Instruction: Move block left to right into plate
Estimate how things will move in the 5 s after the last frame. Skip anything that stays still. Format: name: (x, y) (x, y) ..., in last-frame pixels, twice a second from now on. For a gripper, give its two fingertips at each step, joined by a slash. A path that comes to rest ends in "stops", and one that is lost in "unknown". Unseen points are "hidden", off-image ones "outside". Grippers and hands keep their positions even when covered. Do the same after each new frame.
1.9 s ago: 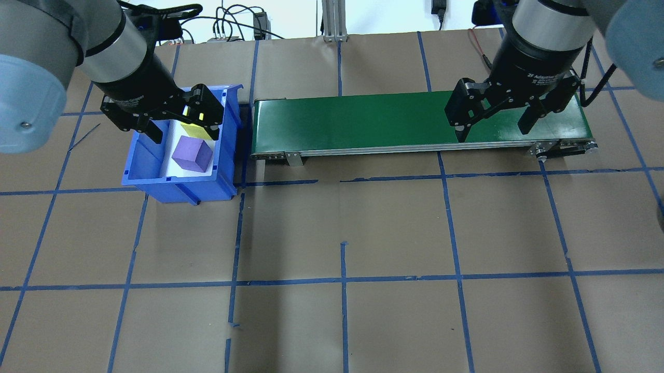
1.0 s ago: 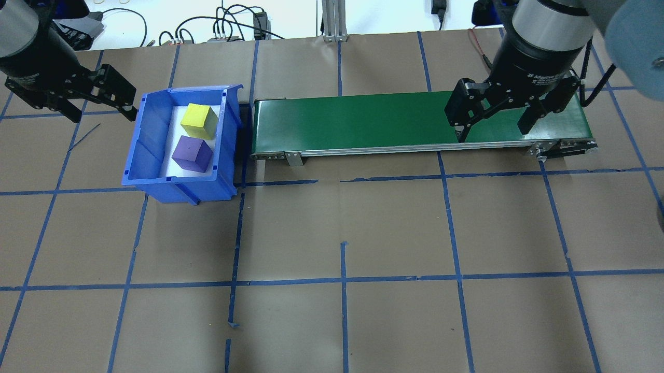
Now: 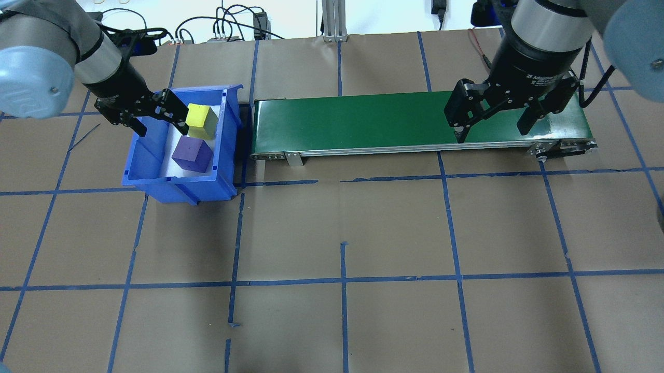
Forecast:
purple block: (192, 154) (192, 154) (192, 154) (192, 154) (192, 154) (191, 152) (174, 121) (204, 107) (249, 105) (274, 112) (289, 113)
robot's left gripper: (144, 133)/(184, 132) (152, 148)/(190, 148) (163, 161)/(200, 160) (167, 153)/(203, 154) (179, 158)/(206, 159) (191, 158)/(198, 158) (168, 123)/(177, 124) (202, 114)/(211, 114) (252, 108)/(260, 108) (258, 111)/(293, 110) (248, 114)/(285, 112)

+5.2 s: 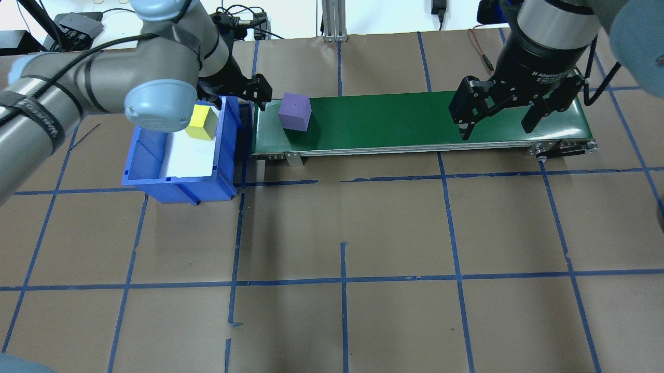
purple block: (295, 112) (308, 111) (321, 111) (334, 110) (348, 109) (362, 109) (376, 108) (390, 107) (405, 107) (419, 106) (433, 106)
yellow block: (199, 121) (199, 121) (199, 121) (199, 121) (199, 121) (198, 120) (185, 101) (224, 100) (270, 109) (286, 116) (291, 120)
robot's left gripper: (222, 107)/(262, 107) (163, 106)/(203, 111) (162, 106)/(199, 110) (172, 107)/(206, 111) (181, 110)/(213, 112) (194, 111)/(206, 112) (179, 88)/(193, 89) (216, 85)/(232, 86) (271, 94)/(287, 95) (279, 104)/(297, 106) (268, 101)/(303, 104)
robot's right gripper: (465, 134)/(523, 128) (487, 124)/(547, 121) (539, 105)/(596, 109) (547, 95)/(597, 97) (536, 100)/(578, 100) (528, 106)/(564, 111) (521, 108)/(554, 114) (517, 105)/(549, 112) (517, 104)/(549, 110) (514, 100)/(544, 107) (515, 90)/(547, 103)

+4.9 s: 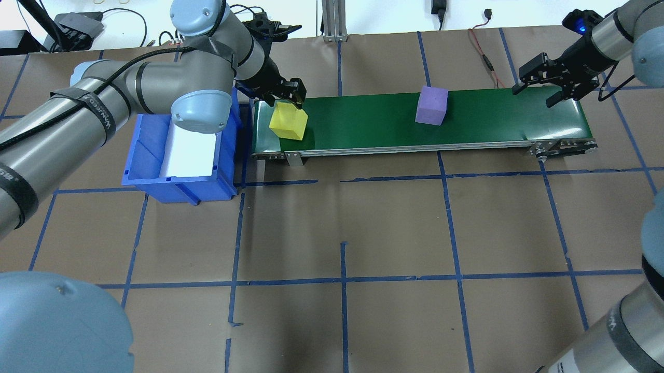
purple block: (432, 106) (445, 105) (459, 104) (474, 104) (489, 103) (503, 102) (516, 101) (527, 100) (558, 102) (622, 125) (663, 154)
yellow block: (288, 120) (306, 119) (320, 118) (334, 118) (349, 117) (363, 117) (378, 116) (392, 115) (406, 114) (420, 114) (434, 113)
robot's left gripper: (268, 102)/(304, 105) (248, 98)/(286, 100) (177, 104)/(224, 103) (94, 129)/(151, 120) (107, 151)/(163, 142) (113, 156)/(168, 148) (116, 154)/(171, 146) (118, 154)/(173, 145) (138, 157)/(192, 148) (166, 145)/(220, 135) (154, 137)/(209, 130)
robot's right gripper: (514, 92)/(546, 104) (515, 86)/(546, 102) (511, 85)/(542, 102) (510, 85)/(540, 102) (506, 83)/(535, 101) (505, 84)/(534, 102) (503, 92)/(529, 107) (515, 101)/(526, 105) (540, 97)/(552, 99) (614, 127)/(627, 128) outside

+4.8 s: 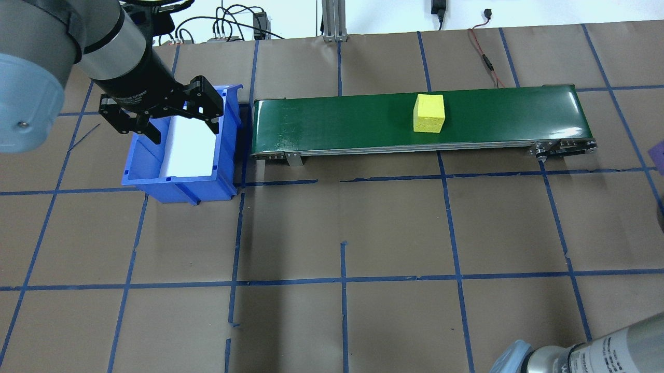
yellow block: (428, 113) (443, 112) (456, 112) (470, 111) (484, 111) (498, 110) (512, 109) (525, 109) (538, 111) (568, 126) (615, 167)
robot's left gripper: (161, 139)/(215, 130) (150, 129)/(205, 125) stops
robot's right gripper: outside outside outside outside (572, 103)/(610, 114) (525, 88)/(559, 106) (513, 91)/(546, 109) (510, 97)/(542, 114) (522, 113)/(534, 117) (548, 120)/(560, 122) (598, 177)/(611, 178)

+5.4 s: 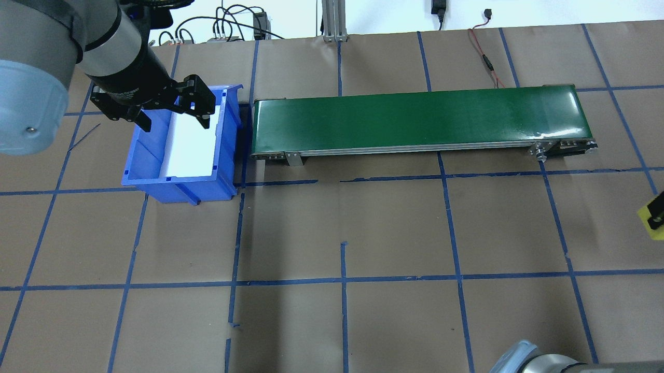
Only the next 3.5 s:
robot's right gripper: (654, 226)/outside outside outside outside (610, 204)/(656, 210) (517, 122)/(569, 122) (459, 119)/(518, 119) (457, 130)/(517, 133)

